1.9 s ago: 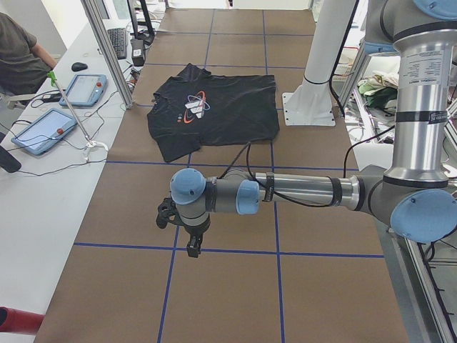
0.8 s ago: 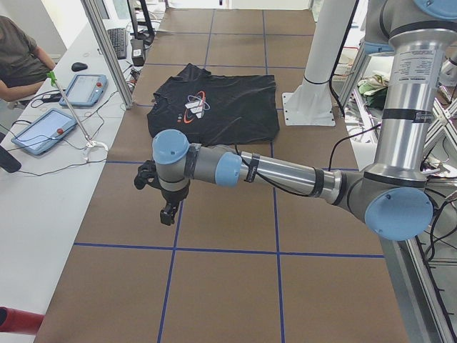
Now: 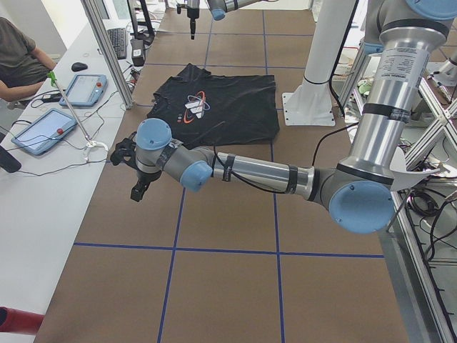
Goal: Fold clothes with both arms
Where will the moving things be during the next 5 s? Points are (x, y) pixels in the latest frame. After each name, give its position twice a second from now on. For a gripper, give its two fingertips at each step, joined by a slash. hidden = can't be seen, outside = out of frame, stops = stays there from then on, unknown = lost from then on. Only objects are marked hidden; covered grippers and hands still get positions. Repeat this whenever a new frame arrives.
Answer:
robot's left gripper: (140, 196)/(154, 176) (145, 184)/(154, 163) (146, 179)/(154, 158) (146, 178)/(154, 157) (145, 176)/(153, 155) (144, 175)/(152, 154) (144, 172)/(152, 152) (146, 171)/(153, 153) (144, 171)/(151, 154) (158, 158)/(163, 143) (164, 158)/(168, 144)
robot's right gripper: (194, 39)/(193, 34) (190, 58)/(188, 52) (189, 64)/(187, 58) (190, 65)/(188, 60) (190, 67)/(189, 62) (190, 66)/(190, 65) (186, 66)/(186, 65) (178, 73)/(178, 73) (177, 89)/(177, 89) (174, 89)/(175, 84) (170, 81)/(172, 74)

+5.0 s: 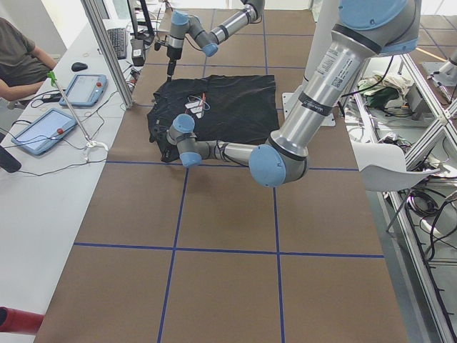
robot's left gripper: (164, 158)/(168, 144) (164, 160)/(168, 147) (165, 162)/(168, 149) (166, 160)/(168, 153) (166, 159)/(168, 153) (167, 156)/(167, 155) (170, 139)/(170, 138) (174, 120)/(174, 120) (168, 111)/(168, 111) (168, 111)/(167, 105) (189, 122)/(188, 105)
robot's right gripper: (170, 80)/(172, 74) (173, 75)/(175, 70) (173, 74)/(175, 69) (172, 72)/(174, 67) (172, 72)/(174, 67) (172, 72)/(174, 67) (174, 68)/(177, 64) (188, 60)/(189, 57) (195, 58)/(196, 55) (197, 58)/(198, 55) (208, 60)/(212, 58)

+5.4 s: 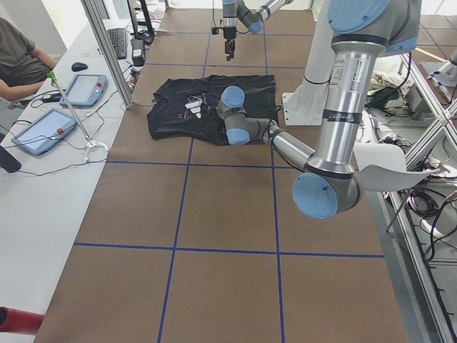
robot's left gripper: (219, 134)/(218, 116) (253, 141)/(250, 124) (265, 140)/(261, 124) (269, 137)/(266, 122) (269, 139)/(266, 124) (270, 141)/(266, 126) (270, 140)/(266, 127) (268, 136)/(266, 129) (266, 127)/(266, 127) stops
robot's right gripper: (230, 61)/(233, 58) (247, 64)/(249, 61) (253, 68)/(254, 64) (254, 68)/(255, 64) (254, 68)/(255, 64) (254, 68)/(256, 64) (254, 68)/(255, 64) (253, 68)/(255, 64) (254, 68)/(255, 64) (260, 75)/(261, 70) (265, 77)/(265, 72)

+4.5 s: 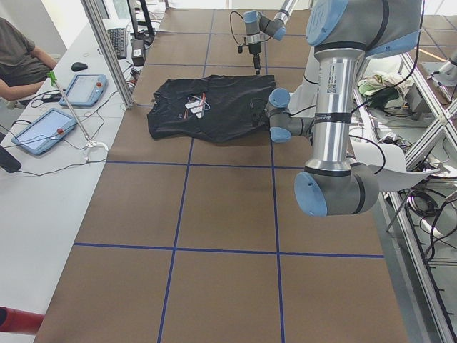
robot's right gripper: (259, 74)/(260, 70) (265, 77)/(265, 72) (268, 77)/(267, 72) (271, 79)/(270, 74) (267, 78)/(267, 73) (265, 80)/(265, 75) (263, 81)/(264, 75) (263, 79)/(263, 73) (264, 80)/(264, 75) stops

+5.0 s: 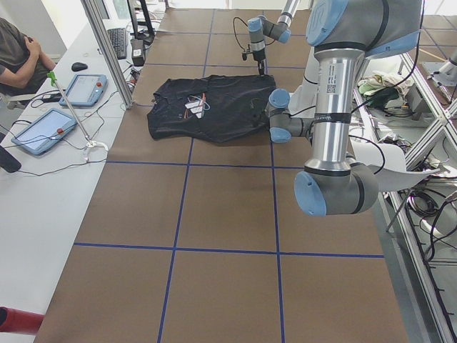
black printed T-shirt: (212, 108) (213, 107) (216, 106) (222, 104) (227, 102) (225, 102) (217, 102) (208, 102) stops
robot's left gripper: (267, 126)/(267, 125) (267, 126)/(267, 125) (272, 121)/(271, 120) (273, 116)/(273, 116) (278, 114)/(277, 113) (285, 108)/(285, 107) (268, 96)/(268, 95) (226, 99)/(226, 98) (203, 118)/(203, 117) (199, 118)/(199, 118) (197, 114)/(197, 113)
robot's right gripper: (264, 80)/(264, 77) (263, 77)/(263, 77) (268, 69)/(268, 69) (271, 64)/(271, 64) (275, 56)/(275, 56) (277, 52)/(277, 52) (251, 49)/(251, 49) (224, 47)/(224, 47) (206, 52)/(206, 52) (201, 56)/(201, 56) (199, 59)/(199, 59)

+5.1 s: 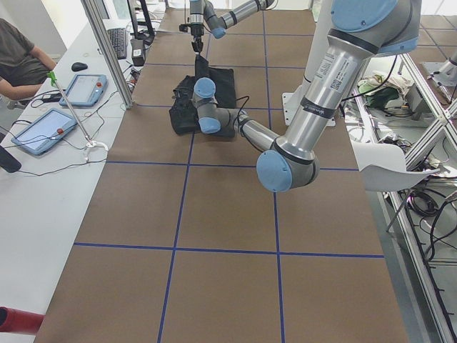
black printed T-shirt: (205, 103) (205, 103) (205, 104) (205, 104) (205, 104) (211, 103) (218, 103) (226, 104) (236, 106) stops
robot's left gripper: (196, 116)/(196, 115) (195, 125)/(192, 113) (199, 125)/(196, 108) (202, 123)/(199, 105) (203, 122)/(199, 104) (203, 122)/(199, 104) (203, 124)/(199, 106) (203, 125)/(199, 107) (206, 125)/(203, 108) (211, 136)/(207, 119) (212, 144)/(208, 129)
robot's right gripper: (199, 59)/(199, 59) (196, 57)/(200, 57) (205, 57)/(211, 57) (224, 69)/(228, 67) (228, 73)/(232, 71) (231, 75)/(234, 73) (243, 71)/(243, 71) (275, 78)/(275, 77) (267, 78)/(271, 77) (239, 70)/(246, 72) (234, 69)/(240, 71)

